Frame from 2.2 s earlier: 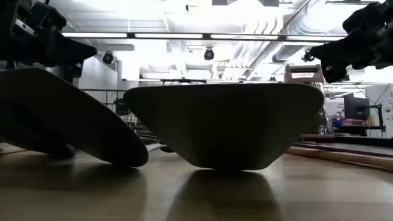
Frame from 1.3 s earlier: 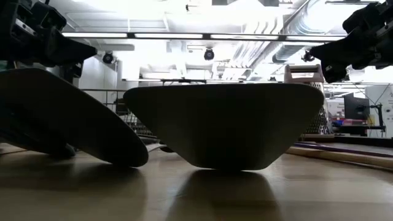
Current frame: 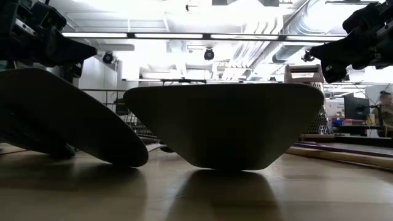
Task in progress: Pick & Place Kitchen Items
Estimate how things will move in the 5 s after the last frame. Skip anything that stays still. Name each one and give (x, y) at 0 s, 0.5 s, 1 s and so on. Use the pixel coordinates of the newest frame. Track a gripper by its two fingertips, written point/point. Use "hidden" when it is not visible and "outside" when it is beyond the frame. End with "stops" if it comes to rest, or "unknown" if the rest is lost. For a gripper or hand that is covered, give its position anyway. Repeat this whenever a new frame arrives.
robot's right gripper: (311, 53)/(311, 53) (311, 53)/(311, 53) (311, 53)/(311, 53) (313, 55)/(313, 55) (317, 47)/(317, 47) (313, 46)/(313, 46) (309, 60)/(313, 70) (307, 75)/(317, 88) (319, 101)/(332, 111) (317, 113)/(325, 120) (301, 131)/(311, 132)

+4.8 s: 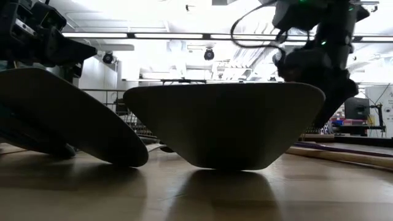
purple chopstick: (301, 143) (301, 143) (301, 143) (303, 143) (303, 144) (301, 141) (287, 112) (259, 59) (245, 55) (252, 69) hidden
robot's right gripper: (308, 124)/(317, 128) (299, 141)/(311, 140) (300, 149)/(310, 148) (302, 149)/(309, 148) (305, 149)/(309, 148) (306, 148)/(308, 148) (288, 110)/(289, 110) (242, 55)/(243, 56) (242, 57)/(243, 58) (251, 77)/(252, 77) (252, 103)/(253, 103)

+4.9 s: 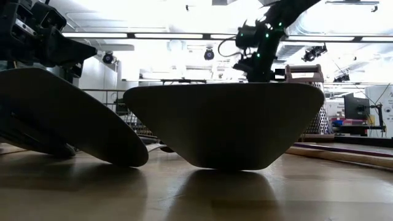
robot's right gripper: (252, 100)/(253, 100) (252, 110)/(253, 111) (251, 123)/(252, 123) (250, 129)/(251, 129) (249, 128)/(251, 128) (242, 93)/(245, 94) (268, 68)/(272, 74) (322, 76)/(319, 84) (373, 88)/(354, 101) (379, 124)/(354, 127) (383, 156)/(357, 153)

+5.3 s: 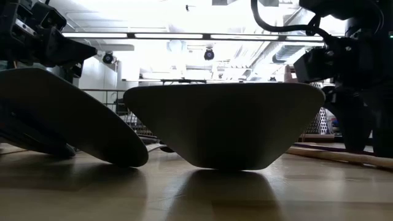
purple chopstick: (348, 150) (350, 151) (348, 146) (345, 141) (316, 105) (287, 70) (265, 52) (255, 60) (251, 85) hidden hidden
robot's right gripper: (379, 164)/(355, 159) (363, 162)/(354, 160) (359, 161)/(357, 161) (340, 140)/(339, 140) (291, 85)/(291, 86) (266, 52)/(267, 53) (250, 45)/(251, 46) (252, 62)/(253, 62) (249, 84)/(250, 84) (251, 111)/(252, 111) (254, 126)/(254, 126)

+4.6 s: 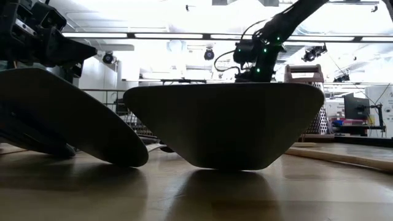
robot's right gripper: (252, 115)/(253, 115) (254, 128)/(254, 128) (253, 132)/(254, 132) (252, 132)/(252, 132) (254, 133)/(255, 133) (254, 133)/(257, 133) (248, 117)/(252, 118) (249, 84)/(259, 88) (275, 65)/(284, 70) (299, 63)/(310, 70) (333, 104)/(355, 104)

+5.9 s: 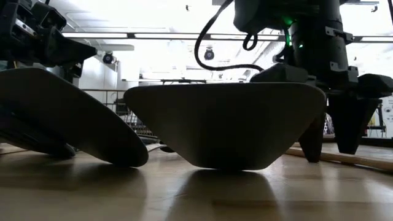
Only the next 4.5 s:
wooden spoon: (349, 159) (349, 159) (350, 158) (347, 144) (324, 95) (266, 56) (227, 52) (199, 58) (187, 84) (189, 95)
robot's right gripper: (316, 161)/(346, 158) (321, 166)/(342, 164) (328, 166)/(335, 165) (317, 147)/(323, 147) (281, 90)/(286, 92) (239, 45)/(242, 49) (211, 37)/(213, 40) (191, 48)/(193, 50) (183, 82)/(185, 83) (185, 93)/(187, 95)

